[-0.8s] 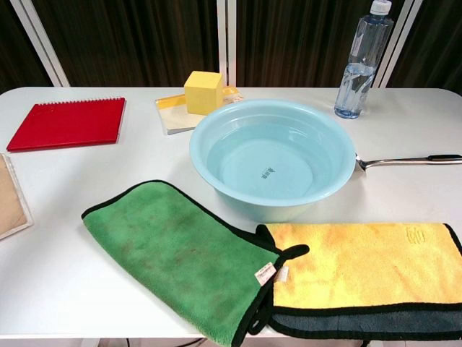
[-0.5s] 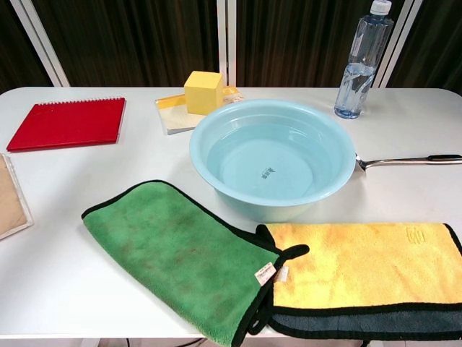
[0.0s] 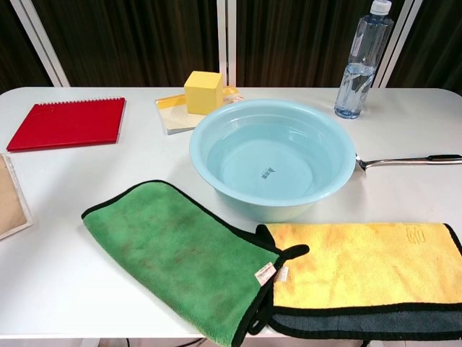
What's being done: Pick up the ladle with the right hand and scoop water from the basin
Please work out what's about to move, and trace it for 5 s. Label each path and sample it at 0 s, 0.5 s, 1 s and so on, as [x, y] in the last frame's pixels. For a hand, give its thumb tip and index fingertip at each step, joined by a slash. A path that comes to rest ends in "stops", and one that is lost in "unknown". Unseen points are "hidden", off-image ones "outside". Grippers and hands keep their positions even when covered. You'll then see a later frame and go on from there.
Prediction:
steel ladle: [397, 160] [397, 160] [397, 160] [397, 160] [397, 160] [397, 160] [397, 160] [397, 158] [395, 154] [395, 149] [397, 147]
right robot hand: outside outside [453, 158]/[430, 117] [427, 166]/[409, 137] [413, 166]/[403, 150] [409, 166]/[404, 157] [409, 166]/[406, 160] [408, 164]/[407, 158] [408, 158]/[407, 152] [411, 152]/[410, 147] [414, 149]/[415, 144]

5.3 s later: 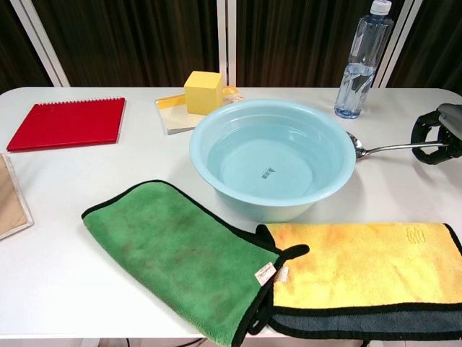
steel ladle: [397, 146] [397, 146] [399, 135] [387, 93] [343, 92] [318, 101] [298, 109] [294, 120] [299, 129] [307, 125] [306, 114]
right robot hand: [414, 150]/[415, 145] [414, 150]/[415, 145] [417, 141]/[417, 136] [409, 99]/[411, 93] [367, 91]/[365, 83] [334, 97]/[330, 90] [310, 106]/[305, 99] [307, 117]/[302, 110] [316, 126]/[313, 119] [328, 120]/[324, 113] [328, 106]/[325, 100]

